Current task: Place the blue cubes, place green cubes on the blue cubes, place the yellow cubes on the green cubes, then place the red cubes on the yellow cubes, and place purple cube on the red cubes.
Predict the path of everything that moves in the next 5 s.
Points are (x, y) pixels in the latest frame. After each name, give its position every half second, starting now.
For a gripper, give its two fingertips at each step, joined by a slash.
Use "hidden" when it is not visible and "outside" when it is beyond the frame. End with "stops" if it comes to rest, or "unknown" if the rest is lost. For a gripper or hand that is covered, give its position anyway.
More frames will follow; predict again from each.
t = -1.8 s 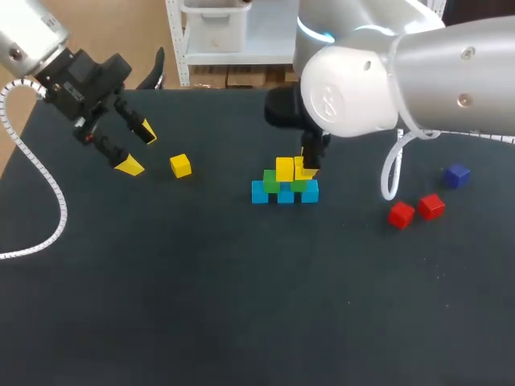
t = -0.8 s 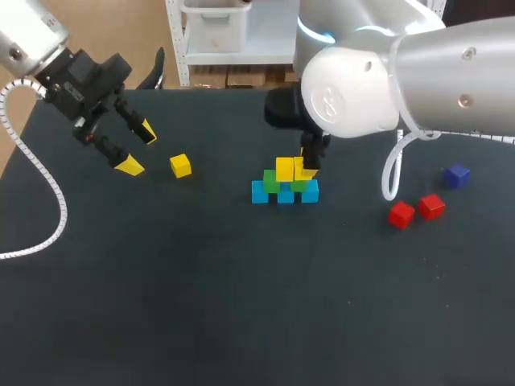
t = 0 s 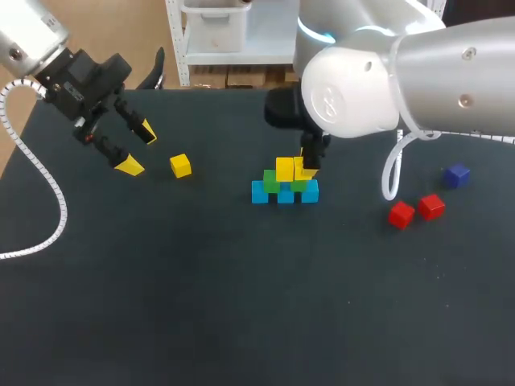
robot's right gripper: (308, 173)/(307, 162) (308, 173)/(306, 161) (308, 175)/(306, 159) (324, 166)/(322, 150) (325, 166)/(325, 165) (321, 168)/(321, 167) (318, 169)/(318, 169) (321, 169)/(320, 168) (335, 160)/(335, 160) (367, 171)/(367, 155) (399, 192)/(393, 155)

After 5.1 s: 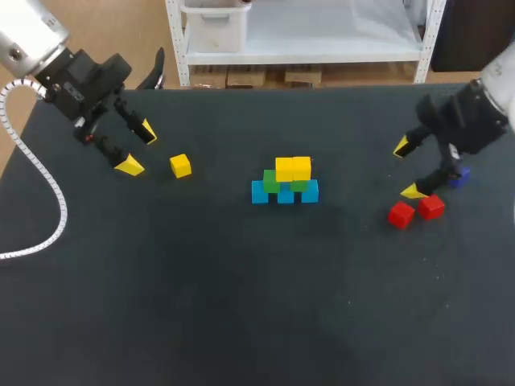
robot's left gripper: (151, 141)/(139, 170) (151, 141)/(139, 170) (151, 141)/(139, 170) (151, 141)/(139, 170) (148, 141)/(134, 172) (142, 145)/(112, 179) (155, 156)/(118, 188) (181, 147)/(146, 176) (200, 144)/(164, 171) (202, 146)/(166, 170) (201, 149)/(166, 172)
robot's right gripper: (406, 194)/(399, 156) (422, 192)/(418, 155) (431, 192)/(428, 154) stops

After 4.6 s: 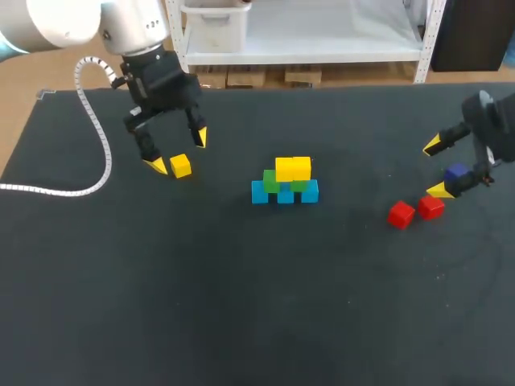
robot's left gripper: (201, 146)/(165, 170) (202, 150)/(166, 172) (202, 153)/(168, 175) (205, 149)/(170, 171) (205, 149)/(170, 171) (204, 150)/(168, 171) (202, 151)/(165, 172) (199, 155)/(161, 174) (198, 153)/(161, 171) (195, 152)/(158, 170) (191, 155)/(165, 168)

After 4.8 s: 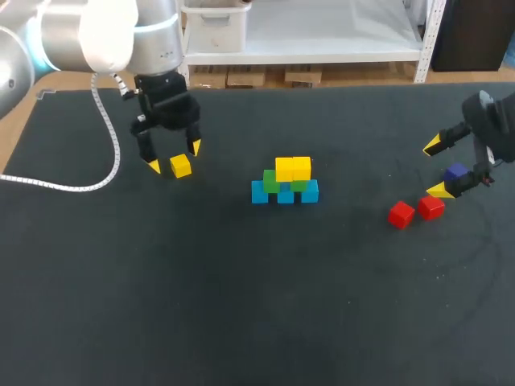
yellow cube: (180, 166) (180, 166) (180, 165) (180, 164) (174, 159) (194, 168) (200, 172) (200, 174) (200, 169) (199, 163) (211, 159)
robot's left gripper: (194, 153)/(159, 169) (186, 157)/(168, 166) (193, 157)/(172, 167) (189, 161)/(177, 168) (179, 148)/(172, 156) (203, 160)/(197, 170) (209, 168)/(201, 177) (211, 160)/(190, 186) (204, 164)/(191, 181) (203, 162)/(197, 172) (212, 154)/(209, 164)

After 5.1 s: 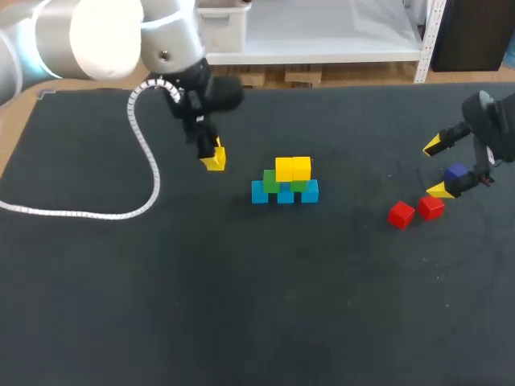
yellow cube: (216, 158) (228, 147) (247, 146) (256, 154) (262, 164) (263, 165) (265, 167) stops
robot's left gripper: (215, 153)/(213, 163) (228, 141)/(227, 151) (246, 140)/(245, 150) (253, 149)/(254, 159) (259, 158)/(260, 169) (261, 162)/(262, 173) (264, 161)/(265, 172) stops

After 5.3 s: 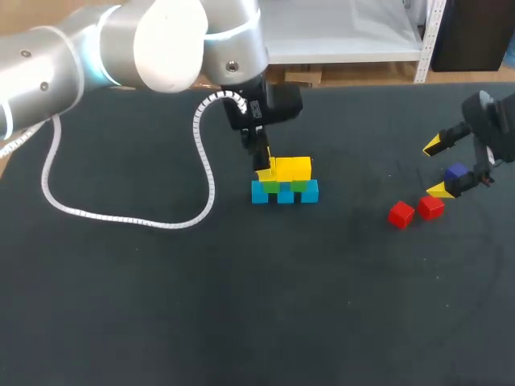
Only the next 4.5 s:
robot's left gripper: (265, 162)/(266, 175) (265, 160)/(265, 177) (262, 146)/(263, 175) (240, 147)/(233, 174) (201, 134)/(189, 162) (164, 132)/(148, 162) (153, 131)/(135, 162) (158, 122)/(141, 153) stops
robot's right gripper: (430, 192)/(427, 154) (430, 192)/(427, 154) (430, 192)/(427, 154) (431, 192)/(427, 154) (430, 192)/(427, 154) (430, 192)/(427, 154) (430, 192)/(427, 154) (430, 192)/(427, 154) (433, 197)/(426, 158) (460, 208)/(435, 168)

